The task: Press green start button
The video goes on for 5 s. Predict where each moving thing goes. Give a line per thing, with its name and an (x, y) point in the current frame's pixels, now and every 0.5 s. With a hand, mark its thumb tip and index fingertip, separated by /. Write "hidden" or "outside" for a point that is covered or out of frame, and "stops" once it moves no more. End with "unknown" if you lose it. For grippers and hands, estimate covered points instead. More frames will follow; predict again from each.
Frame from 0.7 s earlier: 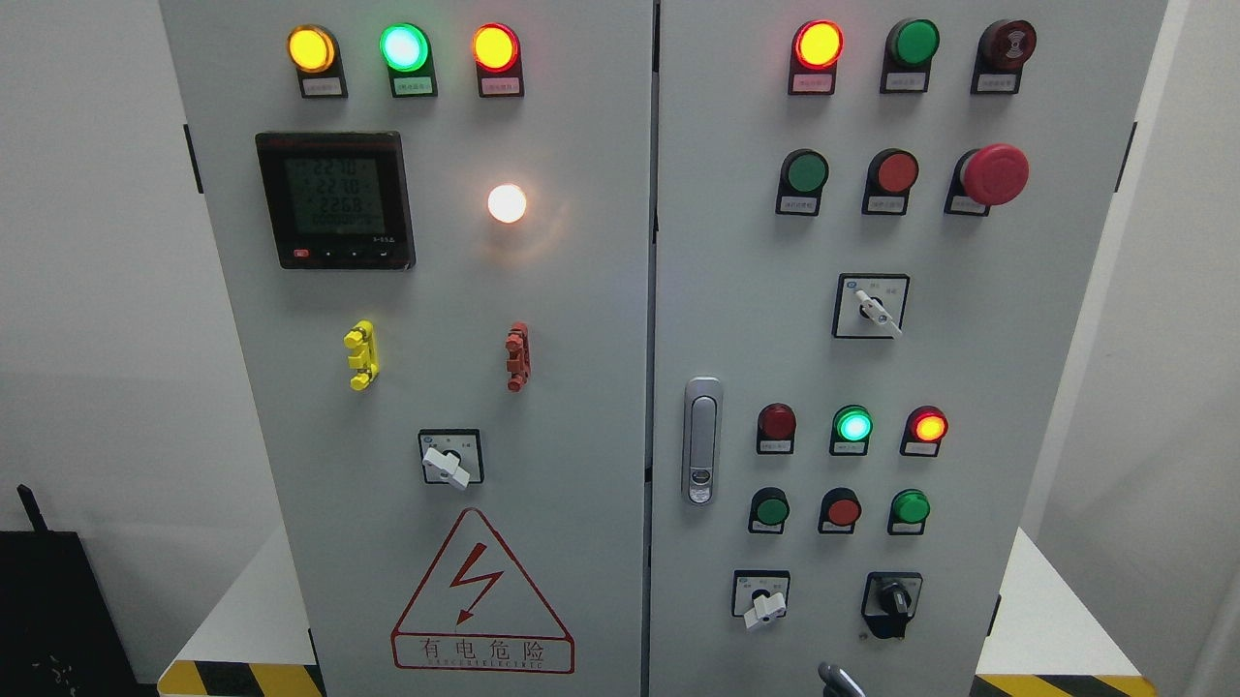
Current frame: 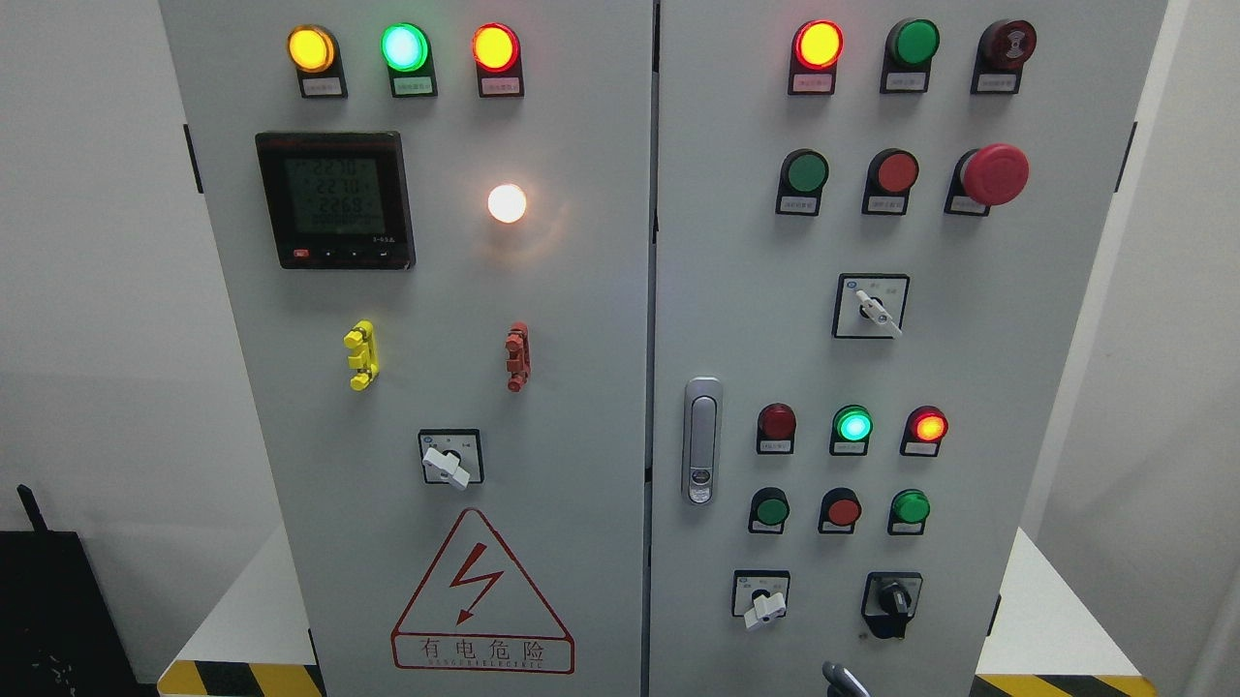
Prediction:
right robot hand: (818, 695)/(827, 668) (821, 695)/(833, 655) (825, 695)/(839, 643) (824, 695)/(839, 623) (813, 695)/(844, 592) (802, 678)/(840, 570) (783, 661)/(820, 553) (761, 636)/(794, 538) (750, 621)/(778, 526) (743, 617)/(767, 517) (741, 614)/(764, 513)

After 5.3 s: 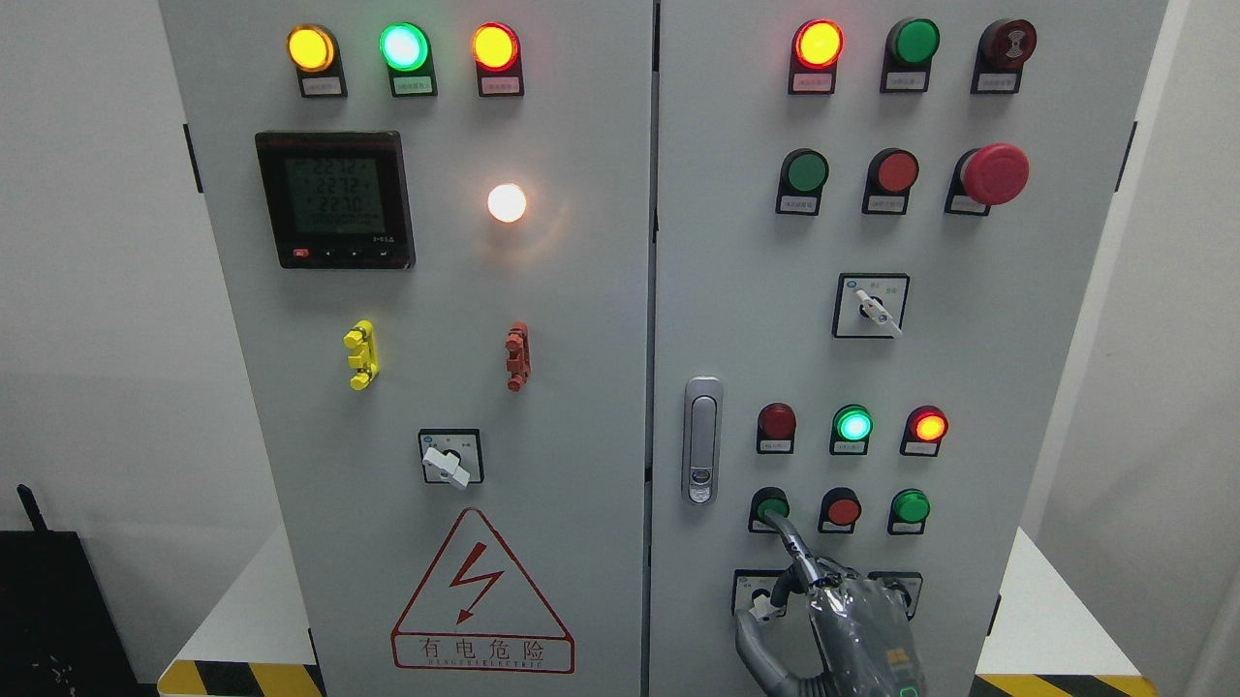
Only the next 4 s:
right robot hand: (744, 612)/(767, 511) (743, 604)/(768, 507) (739, 603)/(766, 508) (746, 608)/(770, 511) (754, 616)/(777, 521) (770, 623)/(793, 530) (789, 634)/(811, 542) (807, 659)/(822, 566) (812, 676)/(818, 575)

